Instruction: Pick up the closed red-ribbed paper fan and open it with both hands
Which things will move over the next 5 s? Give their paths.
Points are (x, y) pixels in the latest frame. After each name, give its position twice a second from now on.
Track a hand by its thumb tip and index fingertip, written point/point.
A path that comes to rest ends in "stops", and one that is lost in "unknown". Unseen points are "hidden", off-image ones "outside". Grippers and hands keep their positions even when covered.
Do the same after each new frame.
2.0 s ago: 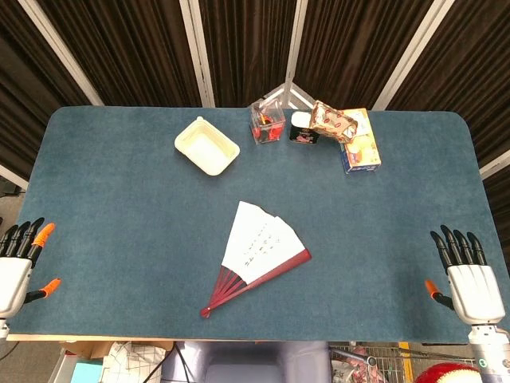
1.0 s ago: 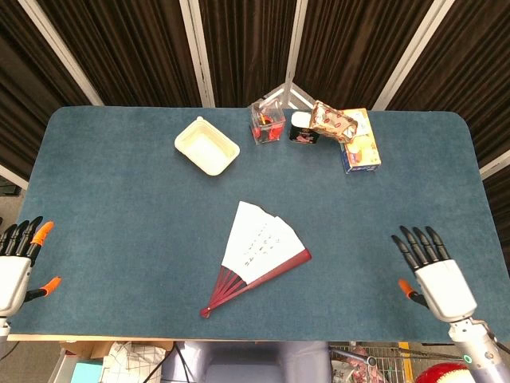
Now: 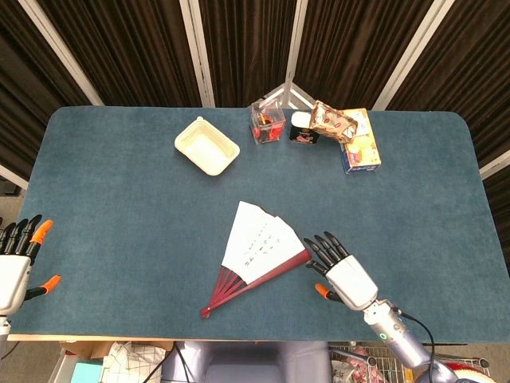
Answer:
red-ribbed paper fan: (255, 254) (255, 254) (255, 254) (255, 254) (255, 254) (255, 255) (258, 258) (258, 253) (265, 236) (260, 228) (251, 224)
left robot hand: (59, 276)/(51, 220) (58, 275)/(49, 219) (59, 275)/(49, 219) (58, 274)/(49, 219) (59, 274)/(49, 219) (59, 274)/(49, 219) (59, 274)/(50, 219) (60, 274)/(50, 219) (59, 268)/(48, 212) (77, 241)/(70, 184) (118, 223)/(118, 180)
right robot hand: (316, 285)/(307, 265) (299, 290)/(289, 270) (285, 297)/(275, 275) (274, 300)/(262, 278) (260, 300)/(248, 278) (253, 299)/(240, 280) (250, 297)/(243, 286) (251, 287)/(248, 278) (263, 253)/(264, 245) (262, 228)/(265, 222) (255, 221)/(258, 216)

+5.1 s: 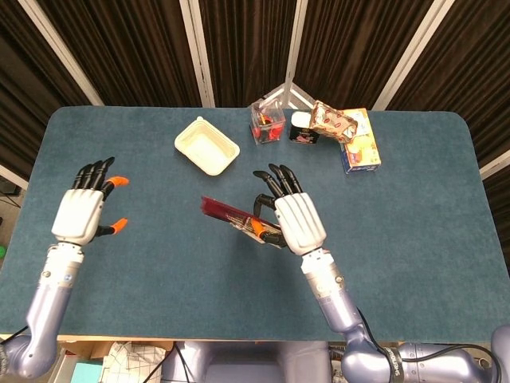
red-ribbed paper fan: (249, 223) (240, 224) (231, 227) (229, 234) (231, 224) (240, 211) (259, 198) (264, 202) (273, 212) (276, 218) (279, 230)
left robot hand: (127, 220)/(128, 181) (168, 218)/(172, 184) (198, 231)/(206, 200) (213, 242)/(218, 219) (203, 237)/(206, 222) (178, 222)/(179, 212) (160, 214)/(158, 206) (165, 219)/(163, 211) (173, 229)/(171, 220) (174, 237)/(173, 229) (165, 241)/(167, 226)
right robot hand: (253, 220)/(257, 215) (243, 223)/(247, 217) (230, 226)/(234, 220) (224, 230)/(228, 224) (240, 226)/(242, 219) (273, 218)/(275, 211) (304, 217)/(307, 209) (316, 226)/(319, 219) (328, 234)/(331, 227) (333, 243)/(335, 236) (331, 263)/(332, 250)

